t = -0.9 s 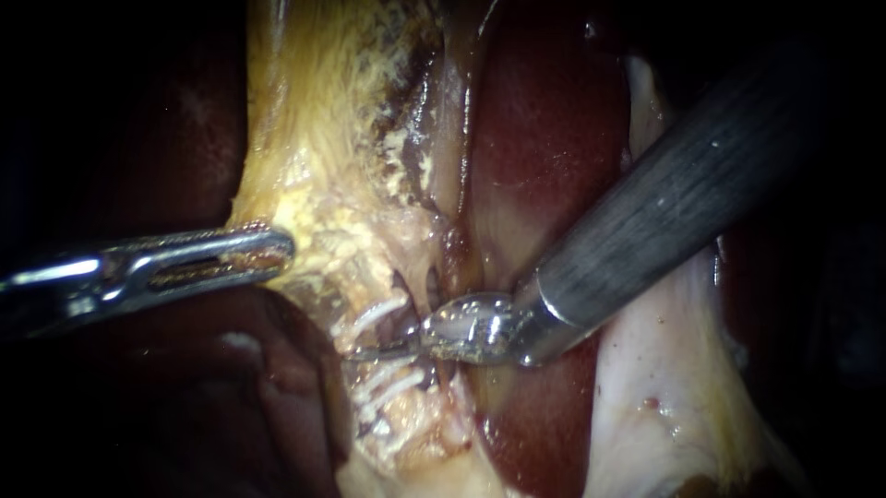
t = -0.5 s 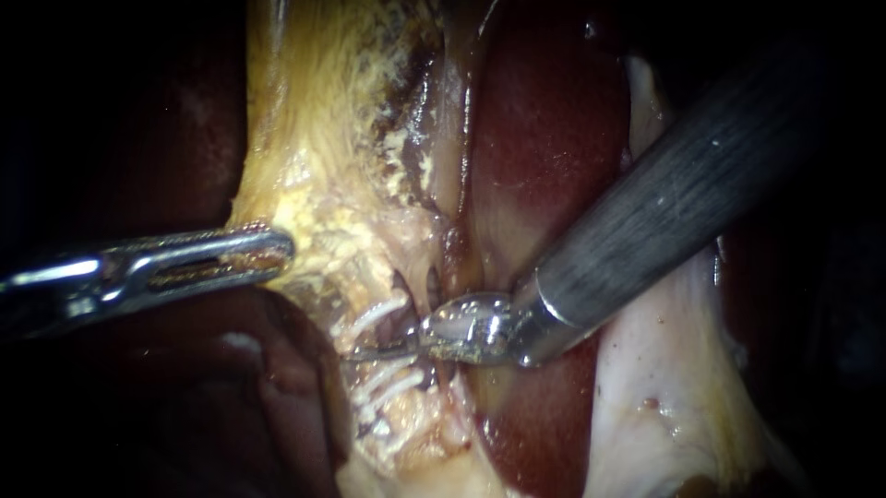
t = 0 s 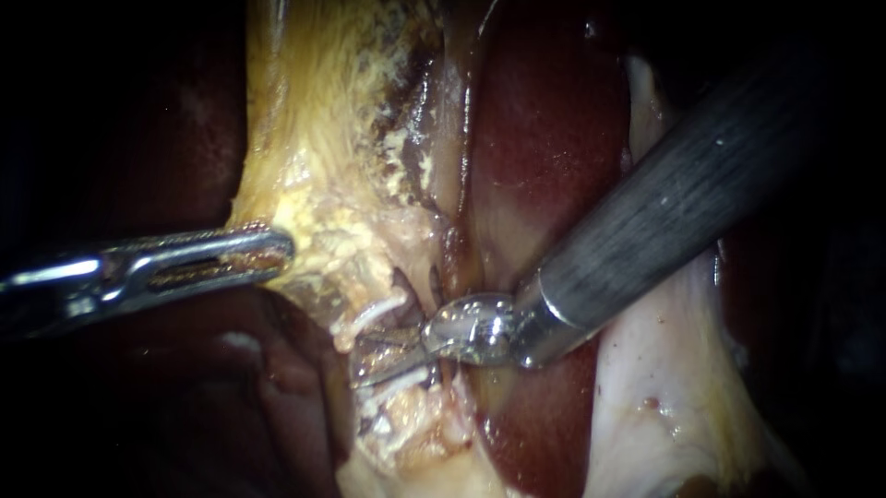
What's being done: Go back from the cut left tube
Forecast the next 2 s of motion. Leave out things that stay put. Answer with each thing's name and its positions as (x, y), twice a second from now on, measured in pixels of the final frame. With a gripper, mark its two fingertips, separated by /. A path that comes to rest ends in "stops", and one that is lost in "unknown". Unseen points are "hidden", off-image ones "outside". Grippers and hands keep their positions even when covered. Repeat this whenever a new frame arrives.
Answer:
yellow gallbladder with clipped duct: (350, 156) (347, 153) (345, 149) (374, 142) (404, 136)
left gripper: (292, 241)/(288, 259) (288, 236)/(284, 255) (284, 231)/(281, 250) (334, 220)/(330, 239) (383, 209)/(379, 227)
right gripper: (360, 340)/(352, 385) (414, 315)/(415, 372) (468, 289)/(479, 360) (494, 264)/(505, 338) (519, 239)/(532, 315)

